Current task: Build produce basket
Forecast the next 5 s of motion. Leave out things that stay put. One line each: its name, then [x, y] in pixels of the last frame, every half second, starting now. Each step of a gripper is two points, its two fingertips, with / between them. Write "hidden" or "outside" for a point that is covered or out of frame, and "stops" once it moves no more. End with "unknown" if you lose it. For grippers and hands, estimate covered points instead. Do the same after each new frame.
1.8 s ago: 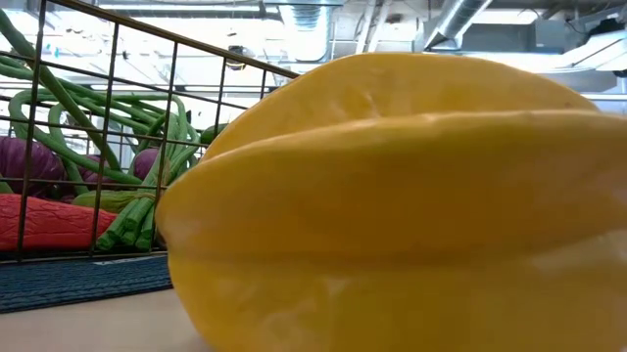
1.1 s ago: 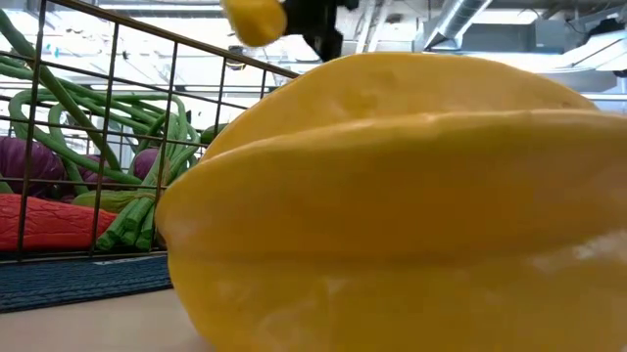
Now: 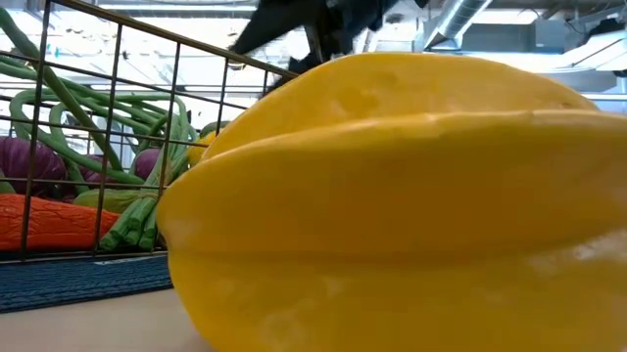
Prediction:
yellow star fruit: [416, 217] [416, 217] [416, 217] [416, 217] [416, 217] [416, 217] [416, 217] [416, 217] [416, 217] [401, 219] [377, 207]
robot's right gripper: [230, 66]/[257, 117] [287, 6]/[302, 58] outside/[426, 19] outside outside outside/[392, 68] outside/[412, 93] outside/[424, 128] [429, 7]/[423, 131] [446, 162]/[443, 213] [418, 184]/[418, 187]

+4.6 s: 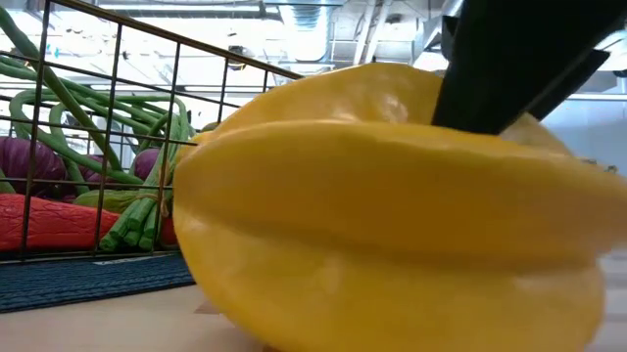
yellow star fruit: [398, 219] [372, 203] hidden hidden hidden [129, 23] [142, 81] [140, 107] [135, 113] stops
robot's right gripper: [440, 167]/[441, 211] [421, 170]/[421, 172] outside outside outside outside [174, 80]/[174, 81] [166, 65]/[180, 83] outside outside outside

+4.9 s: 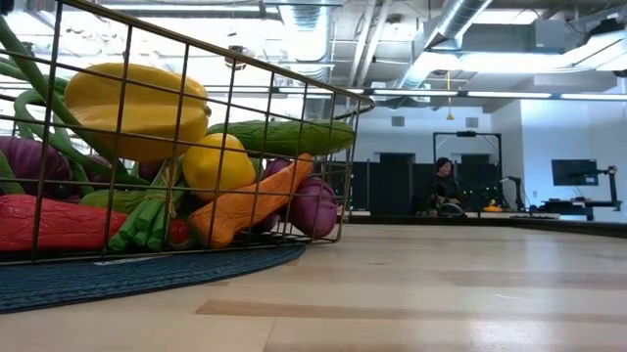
robot's left gripper: outside outside [134, 1]/[134, 1] [134, 0]/[134, 0] outside [131, 9]/[131, 9] outside outside [63, 13]/[63, 13] outside outside

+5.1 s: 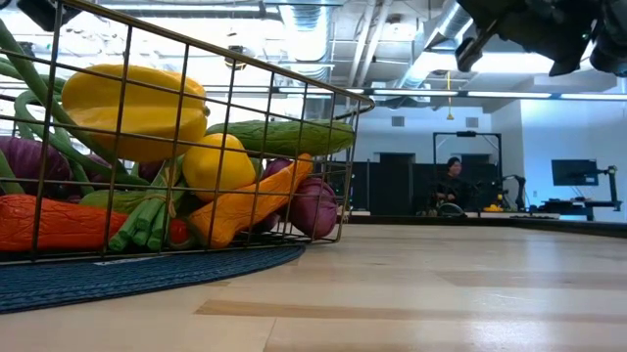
robot's left gripper: outside outside [95, 13]/[95, 13] [121, 29]/[121, 29] [133, 38]/[133, 38] [132, 39]/[132, 39] [142, 74]/[142, 74] [147, 54]/[147, 54] [154, 53]/[154, 53] [154, 45]/[154, 45] [156, 50]/[156, 50]
robot's right gripper: outside outside outside outside [497, 11]/[497, 11] [523, 14]/[523, 15] [514, 68]/[514, 68] [503, 80]/[503, 80] [501, 82]/[501, 82] [500, 88]/[500, 88] [500, 89]/[499, 90]

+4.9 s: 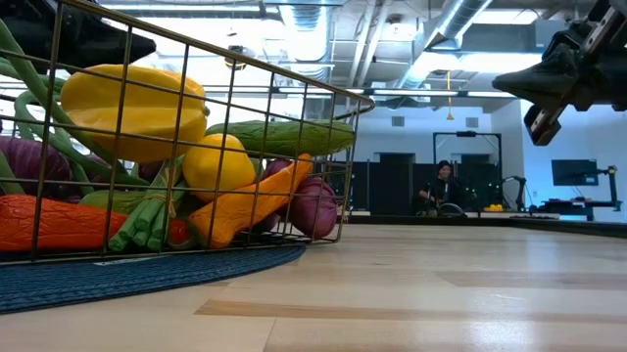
robot's left gripper: [153, 45]/[153, 45] [161, 68]/[161, 68] [163, 81]/[163, 81] [165, 85]/[165, 85] [156, 107]/[156, 107] [157, 105]/[157, 105] [156, 111]/[156, 111] [153, 120]/[153, 120] stops

